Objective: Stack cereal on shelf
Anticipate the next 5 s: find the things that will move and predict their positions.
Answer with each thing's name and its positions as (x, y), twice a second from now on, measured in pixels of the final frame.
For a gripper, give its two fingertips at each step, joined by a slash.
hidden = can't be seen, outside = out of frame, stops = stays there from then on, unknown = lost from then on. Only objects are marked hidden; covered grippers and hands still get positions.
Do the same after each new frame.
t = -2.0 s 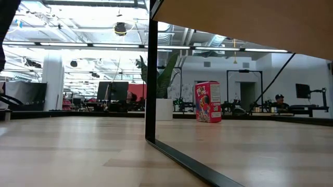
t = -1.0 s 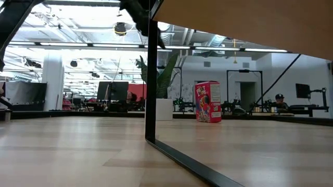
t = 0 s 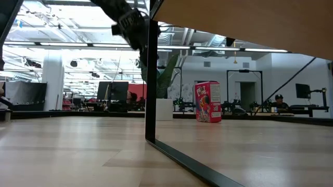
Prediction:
robot's left gripper: (159, 59)/(155, 48) (172, 58)/(172, 57) (171, 36)/(171, 36) (186, 60)/(186, 60) (184, 71)/(184, 71) (184, 89)/(184, 89) (192, 100)/(192, 100) (189, 99)/(189, 99) (192, 92)/(192, 92) (198, 88)/(198, 88) (194, 90)/(194, 90)
robot's right gripper: (227, 50)/(228, 50) (223, 67)/(223, 67) (221, 67)/(222, 67) (223, 69)/(223, 69) (222, 77)/(222, 77) (220, 76)/(220, 76) (219, 83)/(219, 83) (216, 89)/(216, 89) (215, 90)/(215, 90) (213, 89)/(213, 89) (212, 88)/(212, 88)

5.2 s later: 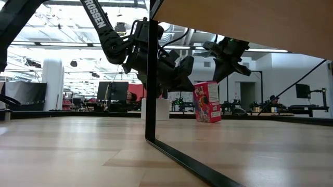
red Froot Loops cereal box: (207, 102) (207, 102) (203, 102) (201, 102) (201, 102) (199, 102) (199, 101) (194, 100) (190, 99) (182, 96) (181, 99)
robot's left gripper: (194, 89)/(194, 89) (194, 89)/(194, 89) (194, 89)/(194, 89) (194, 91)/(194, 91) (191, 94)/(191, 94) (191, 92)/(191, 92) (195, 95)/(195, 95) (185, 97)/(185, 97) (181, 100)/(181, 100) (174, 95)/(174, 95) (173, 96)/(173, 96)
robot's right gripper: (211, 88)/(211, 88) (215, 89)/(215, 89) (212, 105)/(212, 105) (206, 103)/(206, 103) (214, 93)/(214, 93) (202, 103)/(202, 103) (198, 102)/(198, 102) (192, 99)/(192, 99) (186, 95)/(186, 95) (181, 91)/(182, 92) (181, 91)/(182, 92)

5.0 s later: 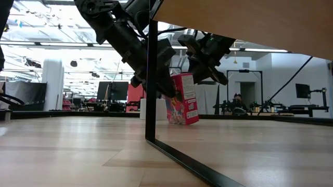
red Froot Loops cereal box: (181, 99) (182, 99) (183, 99) (183, 99) (183, 99) (183, 99) (182, 99) (179, 99) (174, 90) (170, 77) hidden
robot's left gripper: (173, 96)/(173, 96) (170, 99)/(170, 99) (168, 103)/(172, 99) (160, 76)/(160, 69) (179, 45)/(173, 42) (185, 66)/(175, 66) (188, 76)/(179, 77) (182, 83)/(174, 83) (179, 83)/(174, 83) (169, 25)/(166, 16) outside
robot's right gripper: (181, 91)/(182, 92) (181, 91)/(184, 93) (185, 93)/(188, 94) (202, 64)/(204, 66) (223, 36)/(225, 38) (228, 38)/(230, 40) (229, 39)/(230, 41) (230, 40)/(231, 42) (230, 39)/(231, 41) (233, 38)/(234, 40) (238, 37)/(239, 39)

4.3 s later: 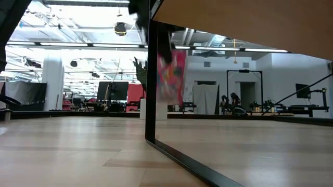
robot's left gripper: (173, 63)/(171, 59) outside outside outside outside outside outside outside outside outside outside
robot's right gripper: (230, 39)/(232, 41) (237, 37)/(239, 39) (239, 38)/(241, 40) (240, 38)/(241, 40) (240, 38)/(241, 40) (240, 38)/(241, 40) (241, 39)/(242, 41) (241, 39)/(243, 41) (239, 35)/(240, 37) (238, 2)/(238, 4) outside

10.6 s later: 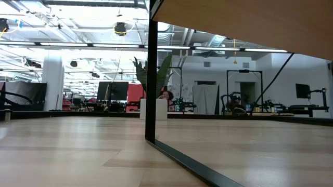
robot's right gripper: outside outside outside (299, 21)/(299, 21) (320, 25)/(320, 25) outside outside outside outside stops

